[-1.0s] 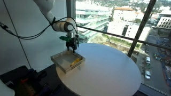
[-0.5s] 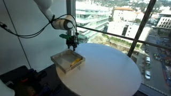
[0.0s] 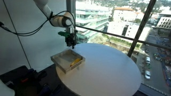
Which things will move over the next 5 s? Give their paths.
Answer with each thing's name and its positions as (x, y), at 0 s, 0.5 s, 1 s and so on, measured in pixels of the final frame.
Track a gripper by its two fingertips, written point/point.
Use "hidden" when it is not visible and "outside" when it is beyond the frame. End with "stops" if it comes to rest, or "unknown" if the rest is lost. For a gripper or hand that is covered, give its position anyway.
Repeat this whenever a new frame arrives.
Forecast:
gripper: (73, 49)/(68, 46) (71, 48)/(66, 45) (70, 46)/(65, 44) (69, 45)/(64, 42) (68, 43)/(63, 41) (68, 41)/(63, 39) (66, 40)/(62, 38) (64, 39)/(60, 36) (63, 38)/(58, 35) (62, 38)/(57, 36) (63, 40)/(58, 37)

